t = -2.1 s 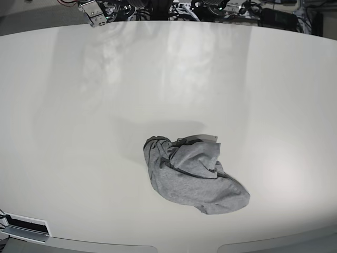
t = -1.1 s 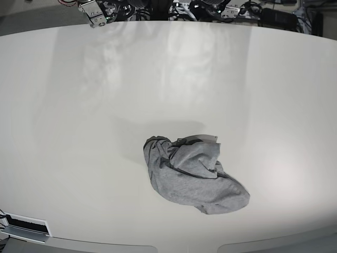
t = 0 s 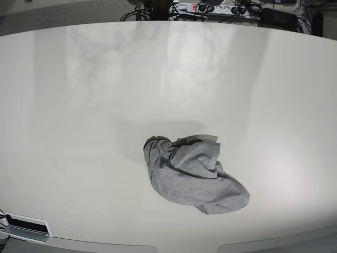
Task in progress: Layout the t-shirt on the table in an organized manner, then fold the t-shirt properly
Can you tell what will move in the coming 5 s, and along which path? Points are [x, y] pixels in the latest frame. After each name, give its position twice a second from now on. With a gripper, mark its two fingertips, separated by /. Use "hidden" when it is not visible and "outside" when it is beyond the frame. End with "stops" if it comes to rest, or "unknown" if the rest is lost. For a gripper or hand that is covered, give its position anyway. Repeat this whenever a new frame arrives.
grey t-shirt: [193, 176] [193, 176] [193, 176] [193, 176] [185, 176] [167, 177] [152, 176] [154, 168] [187, 142] [225, 110] [223, 112]
robot's left gripper: outside [240, 13]/[240, 12] [251, 90]/[251, 90] [251, 113]/[251, 113] [262, 127]/[261, 127] [263, 125]/[263, 125] [265, 121]/[265, 121] [262, 119]/[262, 119] [260, 119]/[260, 119] [268, 120]/[268, 120] [278, 114]/[265, 101]
robot's right gripper: outside [115, 2]/[114, 2] [130, 94]/[129, 94] [168, 148]/[162, 153] [163, 150]/[144, 162] [152, 159]/[150, 160] [95, 208]/[93, 210] [128, 187]/[126, 189] [216, 133]/[214, 136] [261, 153]/[246, 181] [207, 145]/[191, 162]

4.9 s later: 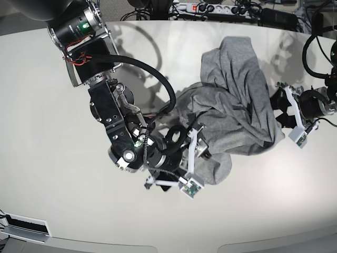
grey t-shirt: [223, 112] [222, 112] [218, 110] [221, 116] [223, 133] [227, 140] [228, 141] [228, 141] [227, 141] [222, 141] [218, 141]
robot's left gripper: [277, 118]/[265, 106] [271, 99]/[258, 87] [248, 84]/[236, 75] [275, 95]/[274, 94] [311, 139]/[310, 138] [336, 155]/[329, 151] outside/[323, 148] outside/[322, 148] [334, 155]/[319, 147] [312, 114]/[300, 102] [312, 93]/[300, 80]
robot's right gripper: [213, 153]/[196, 172] [197, 136]/[180, 149] [200, 137]/[189, 145] [183, 162]/[182, 163] [137, 184]/[136, 185] [149, 190]/[128, 201] [207, 115]/[195, 134] [188, 104]/[175, 120] [171, 116]/[170, 118] [135, 155]/[133, 157] [132, 154]/[130, 156]

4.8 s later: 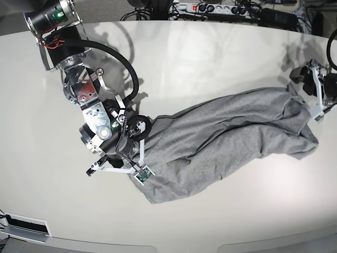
grey t-shirt: [218, 141] [217, 142] [217, 142] [216, 142] [215, 142] [214, 145] [210, 161] [214, 198] [209, 216] [198, 191] [196, 153]
robot's left gripper: [307, 86]/[295, 74] [297, 95]/[290, 77] [311, 103]/[310, 101] [314, 110]/[314, 110] [303, 112]/[297, 94] [309, 106]/[309, 105] [320, 149]/[319, 148] [334, 223]/[333, 222] outside [327, 191]/[327, 190] [299, 104]/[299, 103]
robot's right gripper: [132, 155]/[130, 157] [133, 147]/[131, 149] [133, 147]/[131, 149] [125, 147]/[123, 149] [131, 144]/[129, 146] [129, 144]/[127, 146] [114, 175]/[111, 177] [96, 231]/[93, 233] outside [79, 186]/[78, 188] [105, 103]/[104, 105]

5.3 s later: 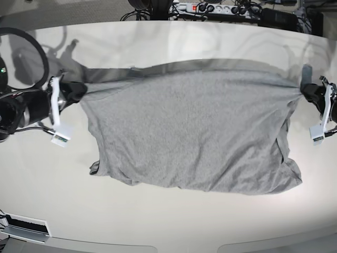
grey t-shirt: [194, 130] [194, 138] [194, 146] [194, 146] [194, 146] [194, 145] [195, 143] [194, 134] [192, 113] [194, 99] [196, 95]
robot's left gripper: [309, 91]/[308, 90] [314, 113]/[314, 112] [313, 130]/[312, 130] [312, 131]/[312, 130] [312, 131]/[312, 130] [312, 130]/[312, 130] [315, 131]/[314, 130] [308, 110]/[307, 109] [298, 82]/[297, 81] [302, 40]/[302, 39] [310, 82]/[304, 69]
robot's right gripper: [87, 89]/[85, 91] [89, 115]/[87, 117] [97, 132]/[80, 148] [140, 95]/[128, 111] [142, 90]/[128, 103] [139, 102]/[125, 114] [136, 107]/[134, 109] [113, 92]/[112, 94] [113, 34]/[113, 36] [114, 8]/[113, 10] [125, 25]/[120, 50]

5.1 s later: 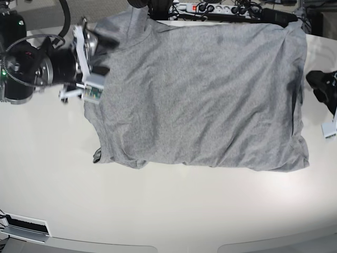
grey t-shirt: [197, 94] [197, 94] [197, 92] [200, 84] [200, 82] [200, 82] [198, 80] [192, 78] [184, 76] stops
robot's left gripper: [317, 89]/[311, 76] [306, 129]/[306, 129] [265, 86]/[265, 85] [269, 42]/[269, 42] [264, 65]/[264, 64] [266, 90]/[266, 90] [265, 96]/[265, 96] [266, 96]/[266, 95] [266, 95]/[266, 95] [265, 86]/[264, 86] [265, 86]/[264, 86]
robot's right gripper: [119, 42]/[112, 67] [137, 114]/[137, 115] [122, 91]/[122, 91] [117, 57]/[116, 58] [135, 114]/[134, 114] [130, 108]/[130, 108] [123, 84]/[123, 84] [109, 65]/[108, 65] [106, 94]/[106, 95] [128, 136]/[116, 147] [125, 125]/[112, 133]

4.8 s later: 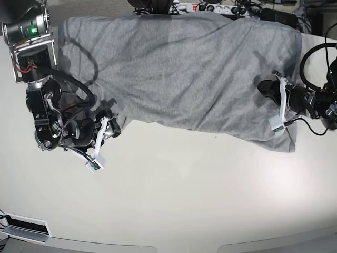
grey t-shirt: [184, 76] [184, 76] [180, 79] [175, 81] stops
robot's right gripper: [121, 130]/[108, 140] [123, 122]/[115, 126] [114, 139]/[112, 140] [89, 165]/[87, 166] [68, 187]/[66, 187] [85, 120]/[83, 121] [87, 84]/[86, 86] [102, 109]/[97, 114] [103, 130]/[89, 143] [94, 125]/[84, 132] [96, 127]/[92, 130]

